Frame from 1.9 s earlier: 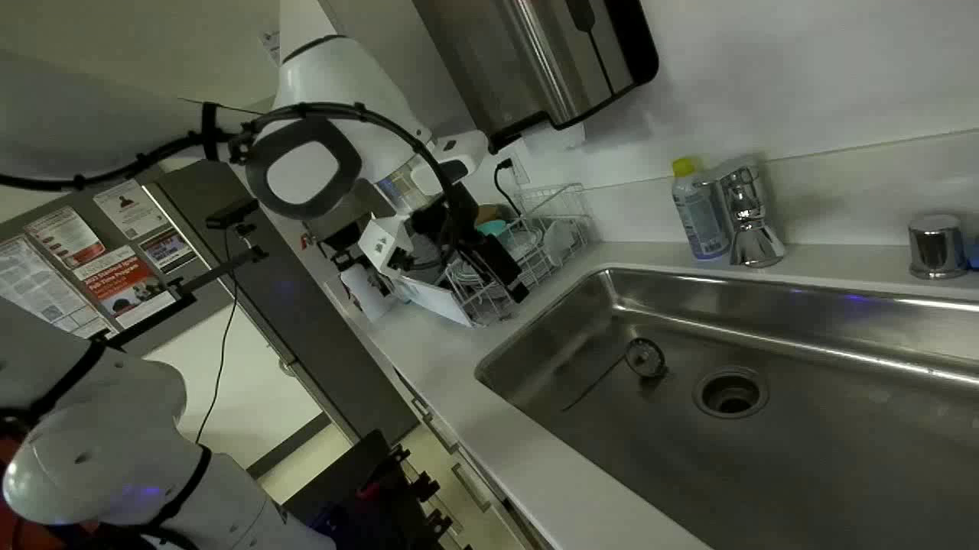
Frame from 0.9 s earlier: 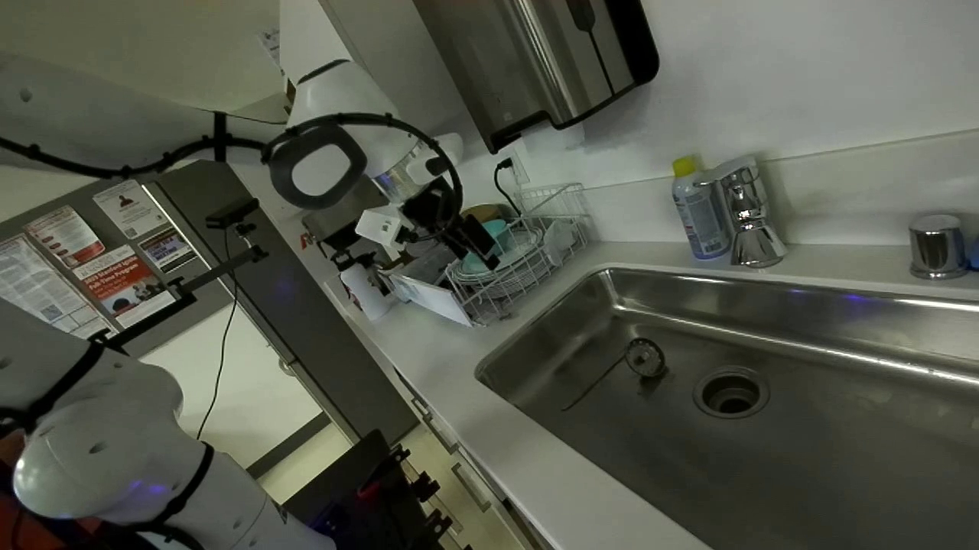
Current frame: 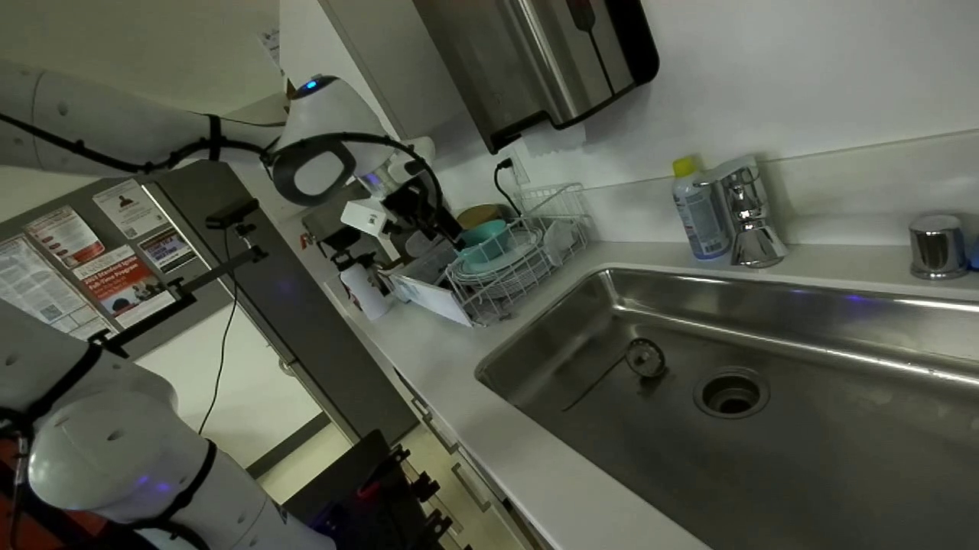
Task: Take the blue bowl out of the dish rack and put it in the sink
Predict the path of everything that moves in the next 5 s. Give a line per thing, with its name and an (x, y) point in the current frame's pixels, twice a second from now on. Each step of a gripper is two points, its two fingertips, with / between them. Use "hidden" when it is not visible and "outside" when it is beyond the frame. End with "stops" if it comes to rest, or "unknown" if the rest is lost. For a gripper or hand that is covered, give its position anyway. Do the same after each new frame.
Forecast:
teal blue bowl: (483, 244) (483, 244) (483, 244) (483, 244) (483, 244) (483, 244) (481, 243) (480, 242) (469, 239) (466, 229) (464, 218)
gripper: (462, 246)/(436, 238) (437, 231)/(413, 228) (438, 221)/(416, 218) (468, 231)/(448, 224) (469, 235)/(449, 228) (467, 243)/(451, 234) (474, 252)/(461, 242) (480, 261)/(474, 256) (476, 248)/(475, 247) (473, 237)/(473, 236) (472, 226)/(471, 225)

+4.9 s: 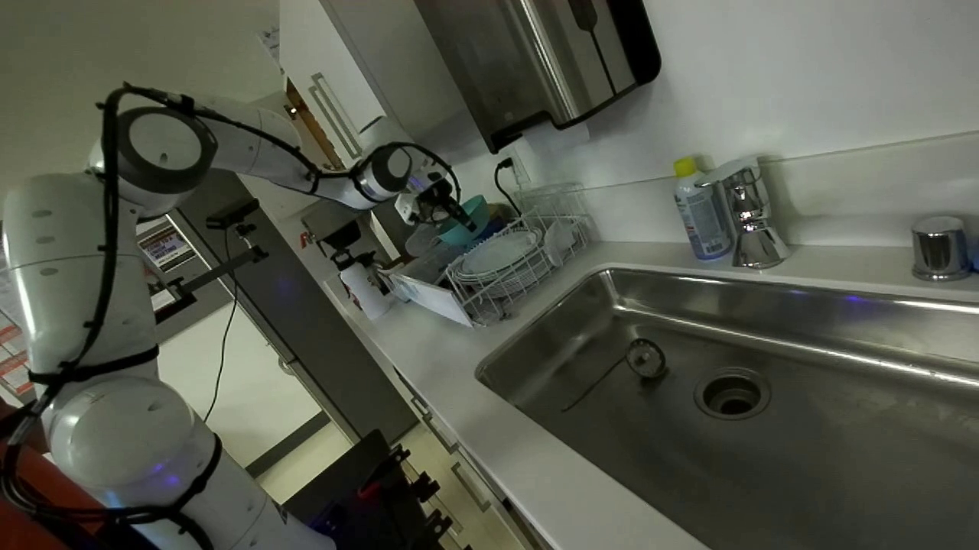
teal blue bowl: (465, 222) (462, 211) (463, 211) (464, 220) (473, 222) (517, 256) (562, 290) (606, 322) (646, 340) (685, 359) (734, 383)
metal spoon: hidden hidden hidden hidden hidden hidden hidden (597, 324) (636, 341) (675, 359) (723, 379)
gripper: (473, 228)/(473, 228) (467, 218)/(466, 217) (461, 221)/(461, 220) (457, 232)/(457, 232) (464, 233)/(465, 232) (513, 251)/(514, 250) (536, 305)/(537, 304) (557, 341)/(559, 340) (559, 348)/(561, 346) (621, 387)/(623, 386) (687, 412)/(689, 410)

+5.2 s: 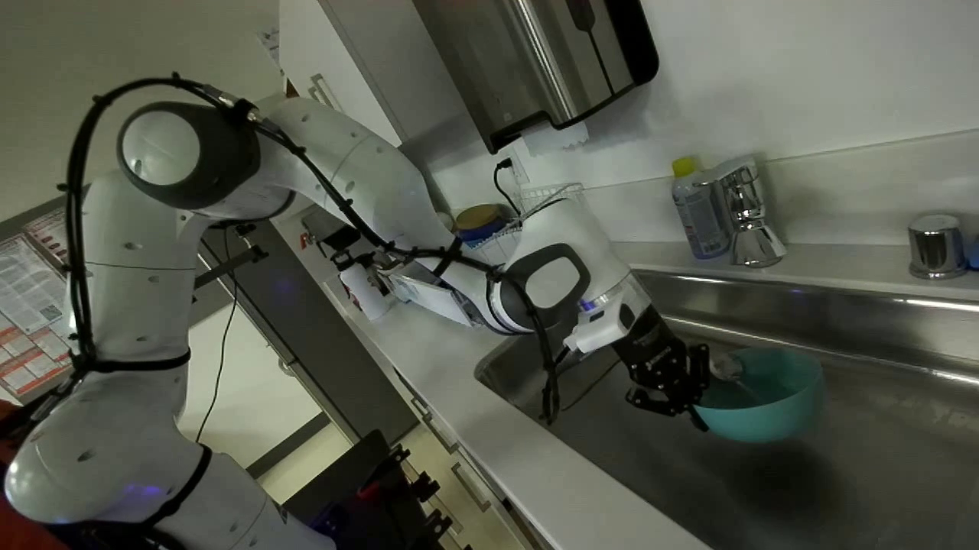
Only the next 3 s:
teal blue bowl: (757, 394) (784, 430) (796, 438) stops
metal spoon: (745, 388) (772, 418) (785, 427) stops
gripper: (705, 425)/(708, 423) (726, 456)/(728, 454) (734, 461)/(743, 454) (693, 465)/(739, 436) (612, 441)/(660, 398) (554, 409)/(586, 366) (503, 374)/(536, 338)

